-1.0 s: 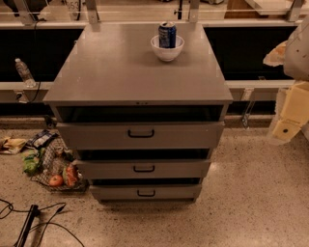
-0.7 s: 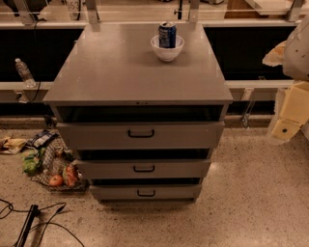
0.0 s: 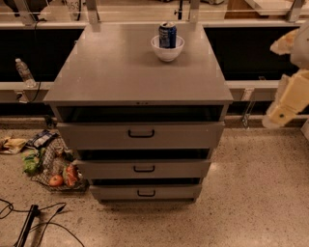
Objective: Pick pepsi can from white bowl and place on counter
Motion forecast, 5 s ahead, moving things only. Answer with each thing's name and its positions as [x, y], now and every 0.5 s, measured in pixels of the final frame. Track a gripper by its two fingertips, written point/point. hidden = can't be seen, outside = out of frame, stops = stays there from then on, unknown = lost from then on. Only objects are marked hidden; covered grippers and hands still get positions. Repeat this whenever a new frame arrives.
blue pepsi can: [167, 37] [167, 37] [167, 37] [167, 37] [167, 37] [167, 37] [167, 37] [167, 37] [167, 37] [168, 36] [172, 33]
robot gripper: [269, 123]/[271, 111] [251, 91]/[257, 79] [219, 67]/[224, 59] [208, 57]/[215, 48] [197, 47]/[206, 37] [176, 41]/[185, 31] [162, 40]/[171, 29] [154, 40]/[162, 29] [151, 40]/[157, 28] [155, 34]/[160, 26] [161, 28]/[166, 20]

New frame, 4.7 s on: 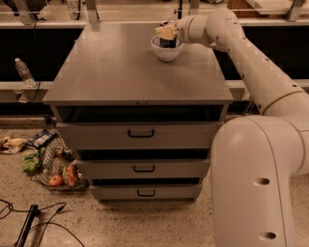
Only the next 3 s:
blue pepsi can: [168, 36] [175, 31] [181, 26] [191, 25] [191, 40] [185, 55] [182, 63]
robot gripper: [156, 32]/[161, 25] [163, 25]/[168, 18] [170, 18]/[175, 10] [180, 15]/[184, 8] [182, 31]/[185, 23] [175, 47]/[180, 38] [170, 55]/[176, 46]

